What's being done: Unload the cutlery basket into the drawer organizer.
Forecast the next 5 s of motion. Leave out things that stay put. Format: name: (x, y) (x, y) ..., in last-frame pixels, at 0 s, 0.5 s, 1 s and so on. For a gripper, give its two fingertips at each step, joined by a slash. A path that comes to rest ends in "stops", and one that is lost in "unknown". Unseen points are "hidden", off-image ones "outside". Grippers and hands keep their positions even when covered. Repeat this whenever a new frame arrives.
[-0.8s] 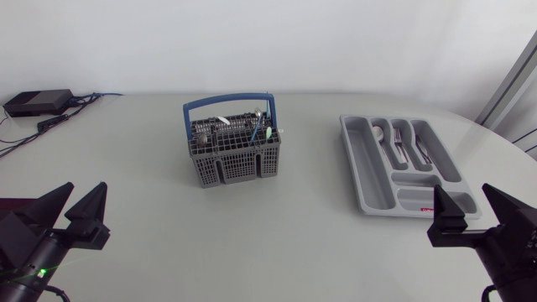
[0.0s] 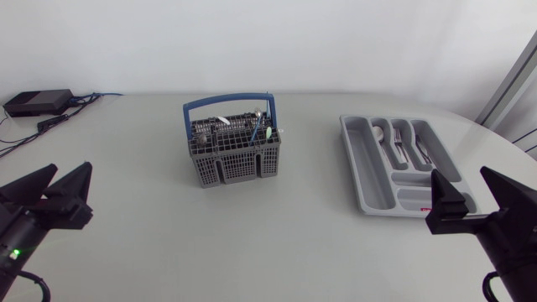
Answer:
gray cutlery basket with blue handle: (235, 146) (235, 146) (235, 146) (236, 146) (237, 147) (240, 151) (247, 183) (246, 186) (246, 186) (245, 180) (251, 173)
robot's left gripper: (62, 170)/(106, 168) (94, 147)/(134, 144) (138, 138)/(170, 151) (159, 137)/(184, 152) (159, 132)/(184, 148) (159, 134)/(184, 150) (157, 140)/(182, 158) (152, 164)/(175, 193) (179, 194)/(194, 230) (184, 175)/(201, 203) (183, 158)/(201, 182)
robot's right gripper: (429, 171)/(481, 169) (368, 142)/(411, 134) (326, 141)/(356, 127) (282, 121)/(303, 106) (264, 115)/(278, 105) (273, 119)/(276, 117) (284, 146)/(291, 140) (301, 154)/(326, 136) (314, 172)/(337, 157) (299, 175)/(321, 158) (306, 174)/(329, 156)

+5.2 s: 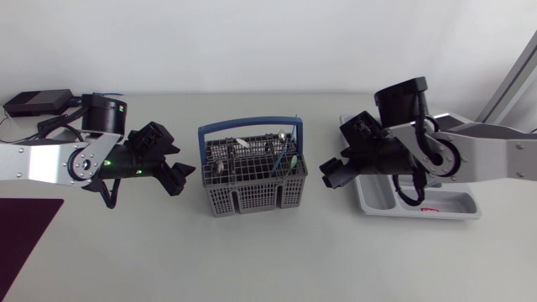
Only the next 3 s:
robot's left gripper: (180, 155)/(199, 179) (197, 168)/(204, 177) (202, 163)/(206, 169) (200, 164)/(204, 169) (207, 157)/(211, 162) (214, 156)/(218, 161) (191, 158)/(196, 164)
robot's right gripper: (319, 171)/(341, 157) (317, 167)/(320, 165) (295, 169)/(295, 169) (314, 168)/(314, 168) (302, 182)/(302, 182) (317, 176)/(317, 176) (317, 166)/(326, 159)

